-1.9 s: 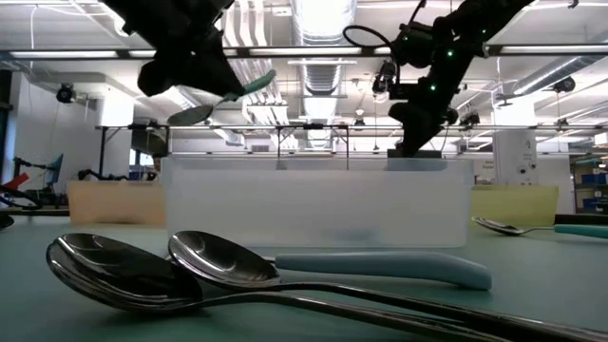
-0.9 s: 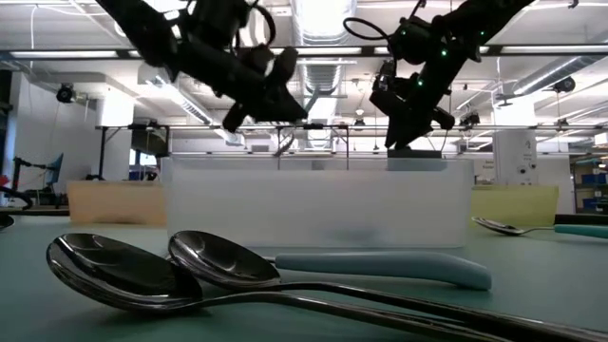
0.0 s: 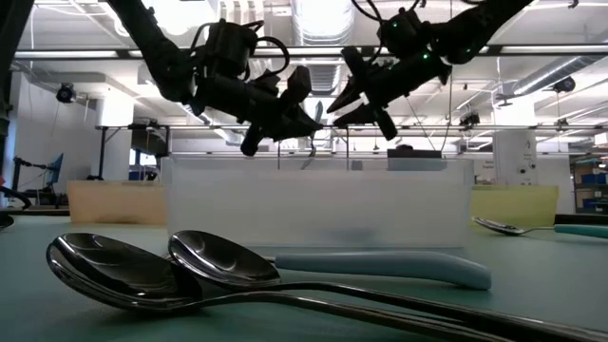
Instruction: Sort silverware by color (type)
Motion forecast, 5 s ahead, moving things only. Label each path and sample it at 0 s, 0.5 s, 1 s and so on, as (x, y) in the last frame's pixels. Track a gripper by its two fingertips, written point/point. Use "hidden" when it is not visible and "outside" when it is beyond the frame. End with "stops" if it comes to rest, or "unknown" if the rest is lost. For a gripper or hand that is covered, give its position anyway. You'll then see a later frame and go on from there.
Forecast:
teal-handled spoon: (313, 136) (314, 136) (315, 136) (317, 136) (322, 136) (323, 138) (382, 133) hidden hidden hidden hidden
robot's left gripper: (316, 131)/(318, 129) (318, 130)/(320, 128) (320, 127)/(322, 125) (321, 126)/(322, 124) (324, 121)/(326, 119) (321, 124)/(326, 119) (332, 124)/(338, 110) (329, 142)/(334, 129) (265, 160)/(270, 147) (70, 155)/(87, 151) outside
robot's right gripper: (327, 114)/(333, 123) (314, 115)/(319, 124) (313, 111)/(316, 116) (313, 111)/(315, 115) (312, 109)/(318, 120) (316, 116)/(317, 118) (372, 128)/(374, 128) (430, 144)/(432, 143) (422, 167)/(428, 161) (421, 157)/(429, 152) (421, 157)/(428, 152)

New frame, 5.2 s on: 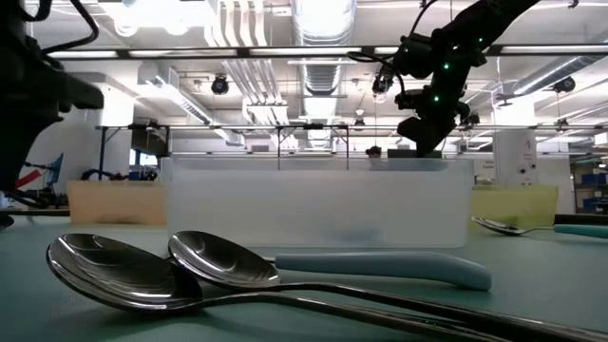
teal-handled spoon: (3, 222) (3, 224) (18, 224) (91, 189) (178, 146) (266, 102) (302, 96) (318, 94) (323, 84) (327, 79) (329, 80)
robot's left gripper: outside outside outside (102, 154)/(108, 151) (204, 113)/(207, 111) (277, 101)/(280, 98) (317, 100)/(319, 97) (321, 100)/(323, 97) (327, 92)/(329, 88) (331, 85)/(333, 82) (331, 85)/(334, 80)
robot's right gripper: (421, 157)/(428, 152) (421, 157)/(428, 152) (422, 157)/(428, 153) (400, 158)/(405, 159) (342, 115)/(346, 124) (323, 89)/(330, 103) (326, 96)/(334, 111) (328, 102)/(336, 115) (324, 94)/(332, 107) (326, 96)/(332, 104) (328, 99)/(330, 101)

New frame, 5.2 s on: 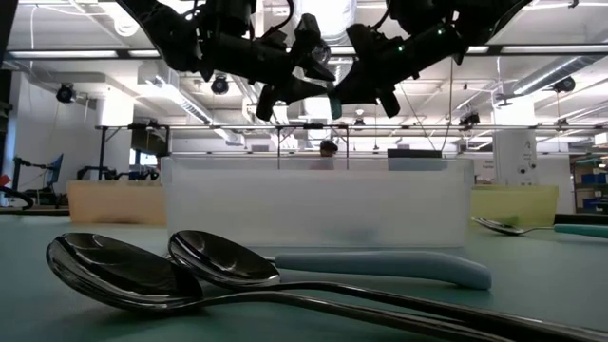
teal-handled spoon: (330, 81) (391, 133) hidden hidden hidden hidden hidden hidden hidden hidden hidden
blue-handled spoon: hidden hidden hidden hidden hidden hidden hidden hidden (194, 108) (283, 148) hidden
robot's left gripper: (330, 87)/(337, 77) (329, 101)/(337, 90) (310, 119)/(316, 109) (102, 135)/(104, 126) outside outside outside outside (230, 94)/(229, 92) (299, 116)/(298, 111) (201, 125)/(195, 116)
robot's right gripper: (333, 103)/(334, 104) (409, 150)/(410, 150) (452, 190)/(454, 188) (444, 179)/(452, 175) (434, 175)/(441, 172) stops

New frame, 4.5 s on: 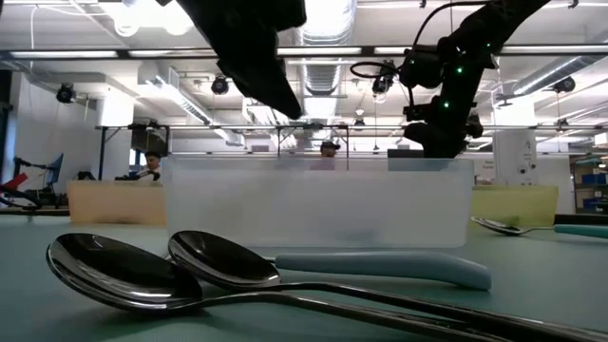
robot's left gripper: (299, 116)/(298, 111) (201, 125)/(195, 116) outside outside outside (75, 157)/(75, 157) (154, 136)/(154, 136) (170, 148)/(173, 149) (182, 142)/(183, 134) (55, 159)/(64, 151) outside

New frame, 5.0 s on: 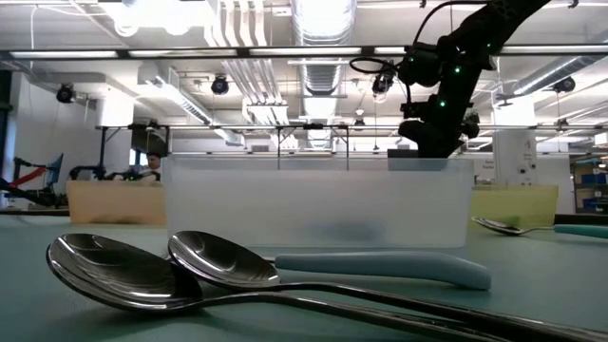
blue-handled spoon: hidden hidden hidden hidden hidden hidden hidden hidden (14, 173) (158, 125) hidden
robot's left gripper: outside outside outside outside outside outside outside outside outside (147, 126)/(148, 126) (295, 142)/(295, 142)

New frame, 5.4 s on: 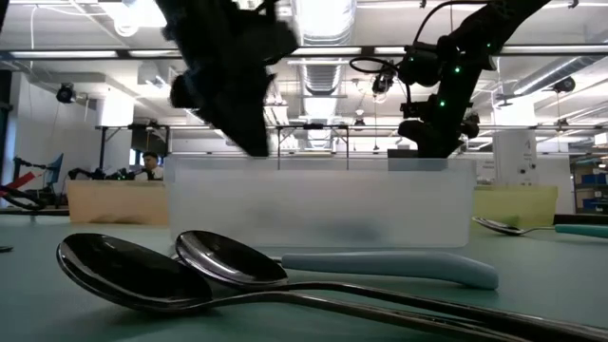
all-metal spoon: hidden hidden hidden hidden (14, 209) (140, 134) (235, 114) (273, 121) (265, 143) (204, 160) hidden
robot's left gripper: (257, 158)/(264, 156) (47, 138)/(53, 129) outside outside outside (182, 114)/(182, 114) (256, 92)/(256, 92) (299, 115)/(299, 115) (272, 141)/(272, 141) (217, 148)/(217, 148) (240, 154)/(248, 155)
robot's right gripper: (422, 171)/(431, 169) (422, 171)/(431, 169) (422, 171)/(431, 169) (422, 171)/(431, 169) (422, 171)/(430, 169) (419, 170)/(428, 168) (413, 177)/(424, 177) (368, 132)/(372, 144) (366, 129)/(369, 141) (367, 131)/(370, 142) (388, 133)/(394, 141)

